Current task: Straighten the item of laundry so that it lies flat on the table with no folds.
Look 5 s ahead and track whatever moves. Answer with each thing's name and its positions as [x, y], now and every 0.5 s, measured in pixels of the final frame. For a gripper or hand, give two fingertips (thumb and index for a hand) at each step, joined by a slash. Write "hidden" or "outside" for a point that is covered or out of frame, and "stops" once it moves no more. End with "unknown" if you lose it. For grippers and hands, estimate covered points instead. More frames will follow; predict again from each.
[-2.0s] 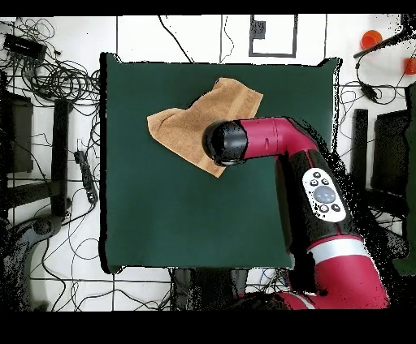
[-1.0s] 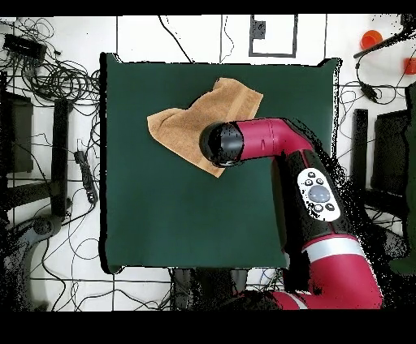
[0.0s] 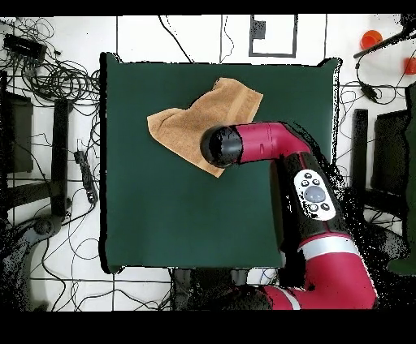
gripper: [219, 143]/[232, 140] [215, 148]/[227, 145] [218, 152]/[230, 150] [219, 152]/[231, 150] [217, 152]/[229, 149] [216, 154]/[228, 151] [216, 152]/[228, 150] [216, 152]/[228, 150] [216, 151]/[228, 150] [222, 148]/[222, 148] [222, 148]/[222, 148]

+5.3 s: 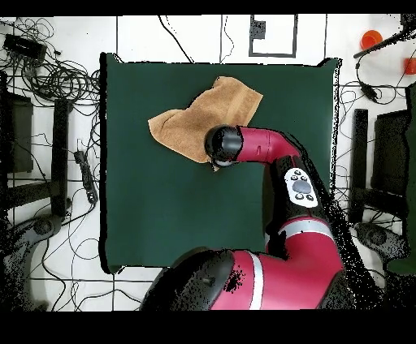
tan towel: [208, 123] [208, 123] [208, 124] [207, 125] [207, 125] [207, 126] [207, 129] [207, 133] [207, 137] [207, 138] [207, 140]
gripper: [222, 148]/[222, 148] [222, 148]/[222, 148] [222, 149]/[222, 149] [222, 150]/[222, 150] [222, 151]/[222, 151] [221, 152]/[221, 152] [220, 156]/[220, 156] [219, 163]/[219, 163] [217, 169]/[217, 169] [218, 170]/[218, 170] [220, 173]/[220, 173]

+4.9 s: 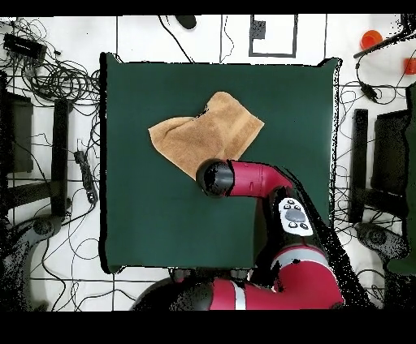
tan towel: [207, 140] [207, 143] [209, 147] [209, 148] [209, 149] [212, 155] [215, 160] [217, 162] stops
gripper: [219, 172]/[219, 172] [221, 177]/[221, 177] [223, 182]/[223, 182] [223, 182]/[223, 182] [224, 184]/[224, 184] [228, 192]/[228, 192] [233, 199]/[233, 199] [238, 201]/[238, 201] [242, 202]/[242, 202] stops

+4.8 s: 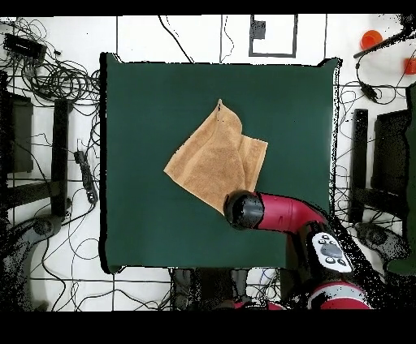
gripper: [244, 204]/[244, 204] [240, 204]/[253, 205] [244, 206]/[256, 207] [245, 204]/[258, 205] [247, 200]/[260, 201] [250, 192]/[262, 194] [252, 179]/[264, 181] [256, 165]/[269, 168] [261, 154]/[273, 156] [256, 150]/[268, 153] [252, 153]/[264, 155]

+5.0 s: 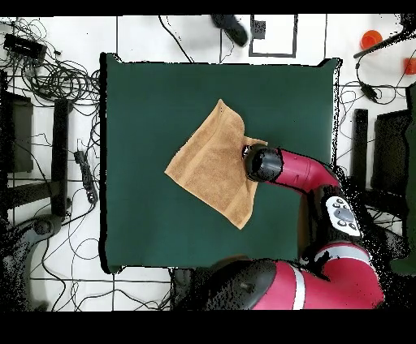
orange plastic cup: [371, 40] [371, 40] [371, 40] [371, 40] [370, 42] [373, 27] hidden [398, 18] hidden hidden hidden
human hand: outside outside [378, 26]/[374, 34] [404, 48]/[399, 58] [399, 48]/[392, 56] [385, 26]/[380, 34] [387, 16]/[385, 23] [406, 25]/[414, 34] outside outside outside
gripper: [252, 153]/[264, 155] [252, 153]/[264, 155] [252, 152]/[264, 155] [252, 152]/[264, 154] [259, 150]/[259, 150] [259, 150]/[259, 150] [259, 150]/[259, 150] [260, 150]/[260, 150] [261, 151]/[261, 151] [262, 151]/[262, 151] [267, 151]/[267, 151]

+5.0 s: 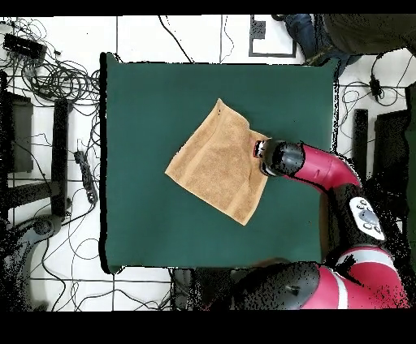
tan towel: [223, 161] [234, 160] [244, 159] stops
human hand: outside outside outside outside outside outside outside outside [411, 33]/[414, 46] [409, 40]/[410, 53] [403, 41]/[404, 54]
gripper: [267, 151]/[267, 151] [289, 155]/[289, 155] [299, 152]/[299, 152] [294, 151]/[306, 155] [295, 151]/[307, 155] [296, 148]/[308, 152] [294, 145]/[306, 148] [290, 141]/[303, 144] [294, 138]/[307, 141] [297, 135]/[310, 138] [297, 135]/[310, 138]

